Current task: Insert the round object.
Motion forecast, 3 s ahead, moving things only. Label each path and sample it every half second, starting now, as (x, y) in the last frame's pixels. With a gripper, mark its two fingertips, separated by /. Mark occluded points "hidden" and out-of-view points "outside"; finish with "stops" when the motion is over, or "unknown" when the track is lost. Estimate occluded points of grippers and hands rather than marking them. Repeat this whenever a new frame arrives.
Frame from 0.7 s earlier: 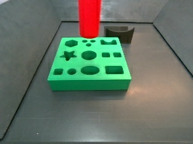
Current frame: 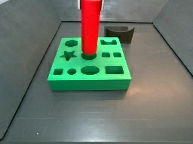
red cylinder: (90, 26) (91, 29) (91, 31) (88, 33) (91, 38) (90, 45) (89, 47)
robot gripper: (79, 9)/(102, 11) (81, 13)/(103, 15) (81, 16)/(103, 18) (78, 19)/(99, 21) (80, 26)/(102, 28) (80, 34)/(101, 36) (79, 37)/(99, 40)

